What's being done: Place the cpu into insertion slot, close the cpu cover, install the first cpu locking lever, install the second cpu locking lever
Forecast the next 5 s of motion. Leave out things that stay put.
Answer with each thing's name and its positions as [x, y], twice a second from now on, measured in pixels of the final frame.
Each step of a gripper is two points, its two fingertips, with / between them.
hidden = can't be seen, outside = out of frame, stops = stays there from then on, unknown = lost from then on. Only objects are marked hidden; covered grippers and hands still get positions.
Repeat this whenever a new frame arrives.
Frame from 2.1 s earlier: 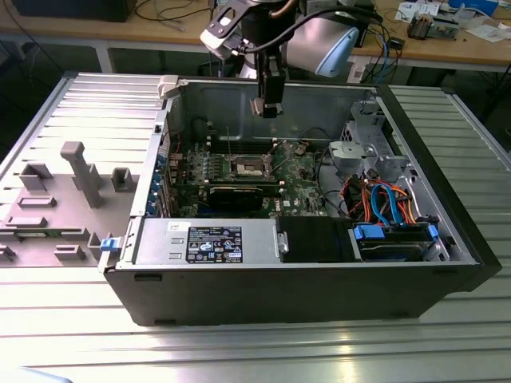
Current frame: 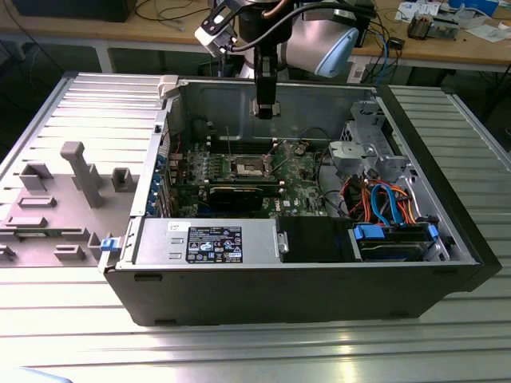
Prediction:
silver square CPU: [266, 108] [265, 108] [264, 108] [264, 109] [264, 109] [262, 111] [259, 113] stops
gripper: [265, 117]/[265, 102] [264, 118]/[264, 102] [263, 118]/[264, 102] [263, 118]/[264, 102] [263, 118]/[263, 102] [261, 119]/[261, 103] [258, 122]/[258, 107] stops

